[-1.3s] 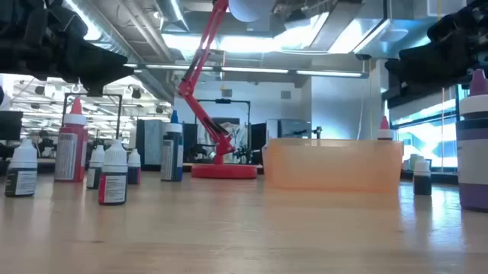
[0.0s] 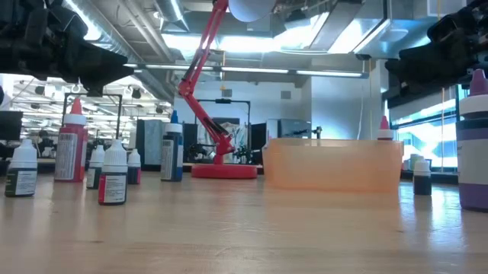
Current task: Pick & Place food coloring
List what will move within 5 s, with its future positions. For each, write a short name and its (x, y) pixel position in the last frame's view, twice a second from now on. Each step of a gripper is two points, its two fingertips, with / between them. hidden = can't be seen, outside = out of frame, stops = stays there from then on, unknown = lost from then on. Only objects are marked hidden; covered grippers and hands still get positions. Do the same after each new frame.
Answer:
robot's right gripper: (398, 56)/(385, 67) (398, 56)/(385, 67) (398, 56)/(385, 66) (398, 56)/(385, 66) (398, 56)/(385, 66) (398, 56)/(385, 66) (398, 56)/(385, 66) (398, 57)/(385, 65) (398, 57)/(385, 65) (384, 52)/(376, 64) (386, 47)/(376, 70)

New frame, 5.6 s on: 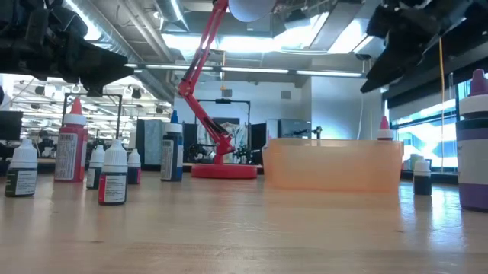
pink food coloring bottle: (385, 148) (385, 148) (385, 148) (373, 135) (342, 103) (337, 123) (332, 143) (330, 155) stops
robot's right gripper: (367, 81)/(362, 94) (384, 124)/(374, 125) (386, 138)/(380, 137) (382, 122)/(379, 121) (342, 89)/(342, 88) (329, 129)/(328, 127) (328, 143)/(328, 139) (327, 126)/(327, 121) (336, 78)/(330, 85) (405, 69)/(389, 79) (425, 101)/(413, 104)

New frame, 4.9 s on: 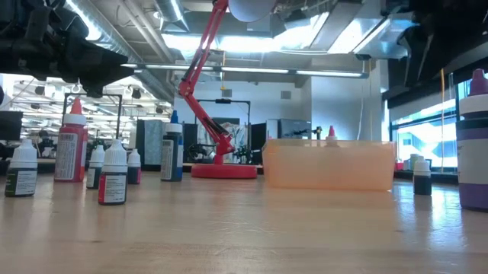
small dark bottle with white cap: (422, 177) (422, 177) (421, 177) (421, 177) (393, 108) (344, 121) (330, 165) (330, 170) stops
robot's right gripper: (421, 86)/(409, 90) (432, 150)/(418, 150) (426, 168)/(413, 167) (421, 172)/(417, 172) (398, 104)/(396, 105) (340, 114)/(339, 114) (325, 161)/(325, 160) (326, 167)/(326, 165) (330, 168)/(329, 164) (336, 104)/(334, 107) (441, 78)/(429, 87)

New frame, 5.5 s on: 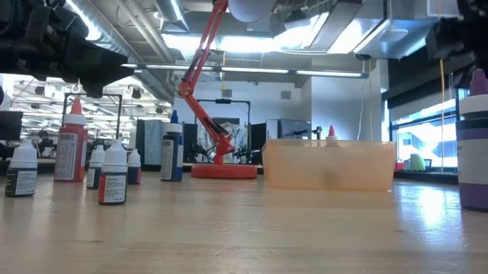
small dark bottle with white cap: hidden hidden hidden hidden hidden (406, 96) (352, 115) (348, 152) (346, 159) (350, 163) (356, 169)
robot's right gripper: outside outside outside/(484, 161) outside outside (396, 75)/(394, 76) (353, 114)/(352, 114) (346, 154)/(345, 153) (345, 156)/(344, 155) (345, 156)/(344, 155) (357, 169)/(356, 168)

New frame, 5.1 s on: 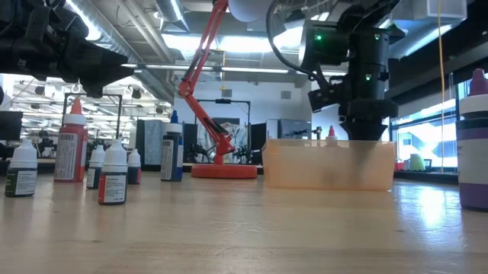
robot's right gripper: (357, 169)/(356, 167) (364, 169)/(362, 166) (356, 117)/(355, 120) (483, 61)/(454, 72) outside outside outside outside outside outside outside

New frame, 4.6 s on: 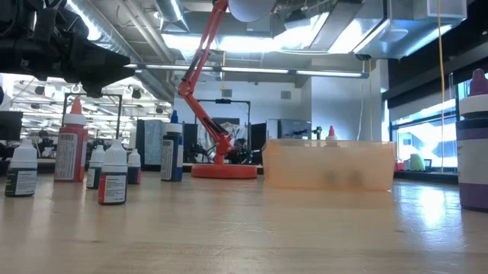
small dark bottle with white cap: hidden hidden hidden hidden hidden hidden hidden hidden hidden (372, 84) (338, 132)
robot's right gripper: outside outside outside outside outside outside outside outside outside (370, 80)/(369, 81) (336, 131)/(336, 131)

